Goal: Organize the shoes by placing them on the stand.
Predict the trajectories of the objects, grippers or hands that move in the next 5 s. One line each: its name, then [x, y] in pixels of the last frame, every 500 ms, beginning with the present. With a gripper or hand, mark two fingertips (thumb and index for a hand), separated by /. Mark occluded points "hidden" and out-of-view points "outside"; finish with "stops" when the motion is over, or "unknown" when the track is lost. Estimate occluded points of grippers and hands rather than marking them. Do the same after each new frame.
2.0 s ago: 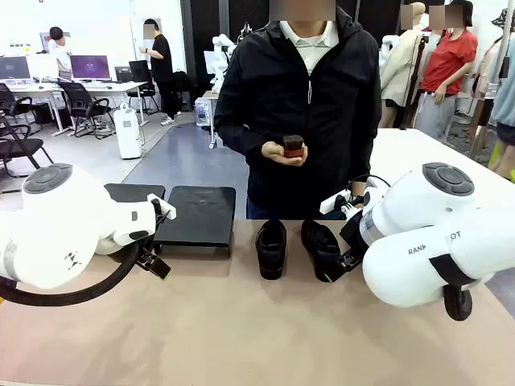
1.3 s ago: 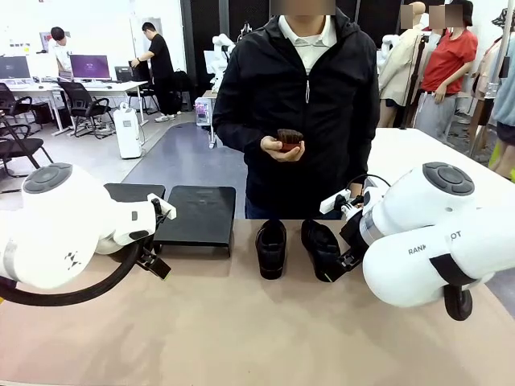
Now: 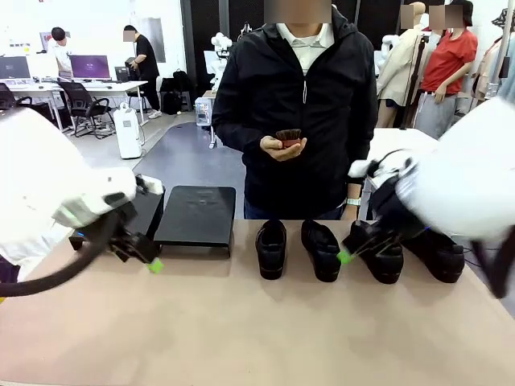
black leather shoe: [271, 249] [271, 249] [271, 249] [271, 249] [271, 249] [281, 211] [282, 189] [280, 186] [280, 186] [283, 183] [289, 180]
wooden shoe brush: [288, 140] [285, 139] [281, 139] [275, 139] [272, 141] [260, 140] [261, 138] [269, 141] [278, 146] [283, 150] [279, 153]
hand on the left: [282, 144]/[299, 146] [278, 144]/[296, 146] [273, 144]/[291, 146] [266, 144]/[283, 146] [263, 146]/[281, 148] [250, 145]/[267, 147] [252, 143]/[269, 144] [265, 137]/[276, 142] [278, 136]/[283, 142] [283, 142]/[292, 144] [279, 146]/[289, 146]
hand on the right: [340, 219]/[344, 229] [333, 217]/[338, 225] [320, 211]/[323, 220] [289, 204]/[286, 224] [279, 233]/[285, 257] [288, 197]/[296, 224] [289, 175]/[297, 202] [289, 170]/[296, 198] [290, 170]/[296, 198] [293, 169]/[298, 198] [300, 167]/[305, 197]
robot's left gripper: [154, 268]/[127, 257] [43, 224]/[21, 228] [32, 221]/[9, 227] stops
robot's right gripper: [375, 250]/[344, 256] [492, 206]/[452, 195] [513, 202]/[470, 190] [510, 204]/[467, 191] [501, 203]/[457, 193] [439, 203]/[400, 205] [478, 176]/[436, 171] [443, 208]/[407, 205] [426, 221]/[394, 220] [418, 231]/[387, 230] [416, 241]/[387, 238]

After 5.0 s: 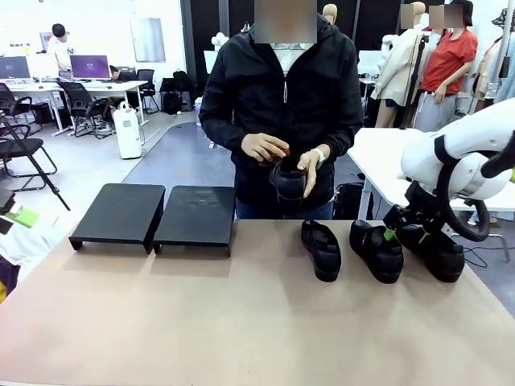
black leather shoe: [289, 180] [291, 179] [292, 178] [288, 180] [283, 177] [281, 176] [282, 178] [276, 219] [275, 248] stops
black leather shoe: [377, 251] [377, 251] [377, 251] [378, 249] [387, 239] [420, 222] [438, 240] [426, 244] [452, 240] [513, 238] [389, 254]
wooden shoe brush: [279, 153] [280, 153] [281, 153] [277, 150] [270, 135] [270, 131] [271, 132] [272, 135] stops
hand on the left: [279, 146]/[289, 146] [280, 146]/[290, 146] [281, 145]/[291, 146] [274, 142]/[284, 145] [265, 128]/[273, 138] [264, 126]/[276, 135] [266, 127]/[278, 136] [269, 129]/[278, 140] stops
hand on the right: [300, 167]/[305, 197] [303, 166]/[308, 195] [306, 165]/[310, 195] [302, 165]/[306, 194] [297, 163]/[301, 192] [294, 160]/[298, 190] [295, 160]/[298, 190] [287, 205]/[292, 234] [286, 222]/[291, 249] [290, 190]/[289, 215] [304, 183]/[293, 193]
robot's right gripper: [416, 241]/[387, 238] [407, 247]/[379, 244] [403, 252]/[384, 250] [396, 252]/[393, 252] [400, 237]/[399, 237] [454, 226]/[453, 226] [464, 242]/[462, 242] [424, 248]/[423, 248] outside outside [404, 248]/[402, 248]

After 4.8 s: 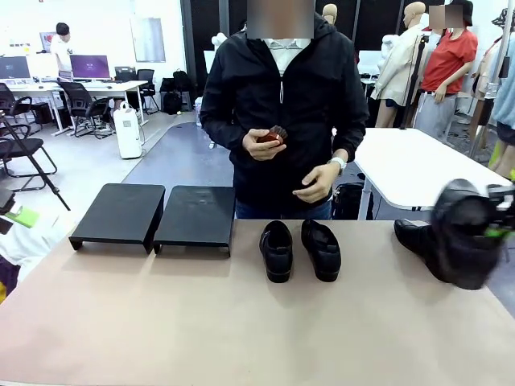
black leather shoe: [322, 250] hidden hidden [322, 250] [322, 250] [322, 250] [322, 250] [322, 250] [323, 248] [316, 207] [310, 174]
black leather shoe: [467, 234] [272, 283] [212, 317] stops
wooden shoe brush: [273, 137] [270, 136] [266, 136] [269, 137] [275, 139] [283, 141] [286, 142] [285, 143] [286, 143] [282, 140] [279, 137]
hand on the left: [269, 132]/[278, 142] [266, 131]/[277, 141] [263, 131]/[274, 141] [266, 132]/[277, 142] [272, 134]/[282, 144] [281, 136]/[291, 147] [283, 136]/[294, 148] [282, 138]/[291, 150] [284, 138]/[294, 150] [280, 135]/[290, 146] [275, 133]/[286, 142]
hand on the right: [304, 183]/[293, 193] outside [327, 201]/[332, 216] [329, 199]/[333, 214] outside [312, 207]/[311, 213] [335, 213]/[336, 231] [329, 236]/[344, 259] [334, 239]/[344, 260] [326, 196]/[336, 220] [319, 160]/[329, 188]
robot's left gripper: [33, 222]/[10, 227] [34, 222]/[11, 227] [34, 222]/[11, 227] [34, 222]/[11, 227] [34, 222]/[11, 227] [34, 222]/[10, 227] [33, 222]/[10, 227] [34, 222]/[10, 227] [34, 222]/[10, 227] [34, 222]/[10, 227] [109, 244]/[78, 243]
robot's right gripper: [486, 239]/[484, 239] [290, 291]/[288, 290] [228, 319]/[226, 319] [223, 324]/[218, 323] [230, 315]/[205, 309] [335, 250]/[295, 237] outside/[500, 173] outside outside stops

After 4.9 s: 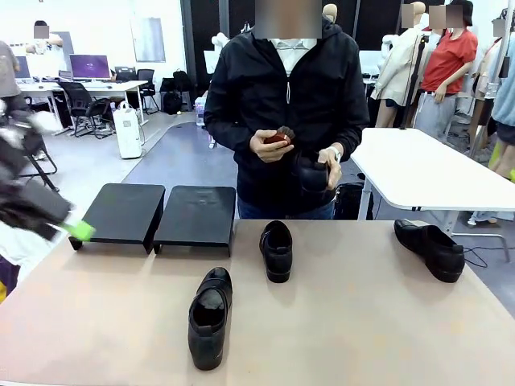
black leather shoe: [311, 175] [307, 172] [303, 170] [302, 168] [305, 167] [314, 170] [313, 171] [312, 172] [318, 170] stops
black leather shoe: [209, 318] [209, 318] [209, 318] [209, 318] [209, 318] [209, 318] [211, 318] [212, 318] [196, 294] [145, 275] [123, 268]
wooden shoe brush: [279, 138] [276, 137] [273, 137] [277, 138] [292, 141] [301, 142] [304, 143] stops
hand on the left: [276, 133]/[286, 142] [273, 132]/[283, 142] [270, 132]/[280, 142] [275, 132]/[285, 139] [291, 133]/[303, 133] [300, 133]/[311, 134] [303, 134]/[315, 135] stops
hand on the right: [320, 161]/[330, 189] [316, 158]/[326, 186] [312, 155]/[321, 183] [311, 153]/[320, 181] [314, 152]/[324, 181] [323, 153]/[335, 182] [323, 154]/[334, 183] [322, 156]/[333, 185] [328, 154]/[340, 184] stops
robot's left gripper: [73, 231]/[47, 232] [238, 319]/[188, 317] [242, 320]/[192, 318] [259, 304]/[215, 298] [265, 327]/[222, 322] [255, 333]/[213, 328] [246, 337]/[223, 334] [231, 336]/[229, 336] [225, 318]/[223, 318] [127, 295]/[125, 295] [133, 301]/[130, 301]

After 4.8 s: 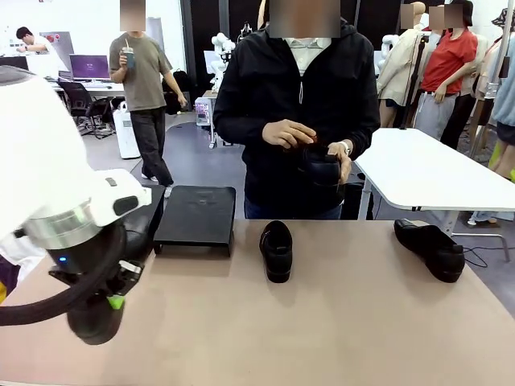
black leather shoe: [111, 277] [141, 255] [171, 232] [178, 219] [177, 221] [169, 191] [179, 203] stops
robot's left gripper: [118, 302]/[116, 302] [133, 297]/[131, 297] [176, 246]/[175, 246] [187, 231]/[185, 231] [187, 235]/[185, 235] [174, 203]/[172, 203] [184, 211]/[183, 211] [187, 213]/[180, 213] [194, 205]/[173, 205] [134, 166]/[105, 177] outside

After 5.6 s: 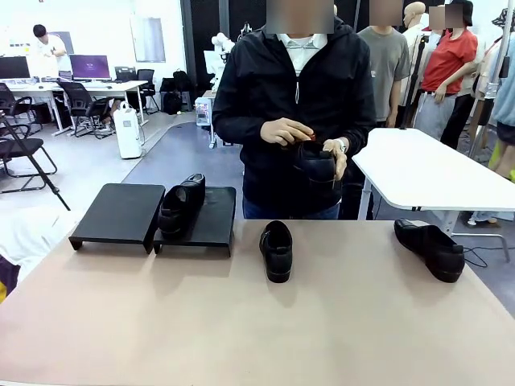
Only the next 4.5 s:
robot's right gripper: outside outside outside outside/[509, 174] [466, 197]/[433, 202] [465, 198]/[434, 204] [454, 217]/[425, 223] [447, 226]/[420, 229] [441, 240]/[414, 242] [440, 246]/[414, 247]

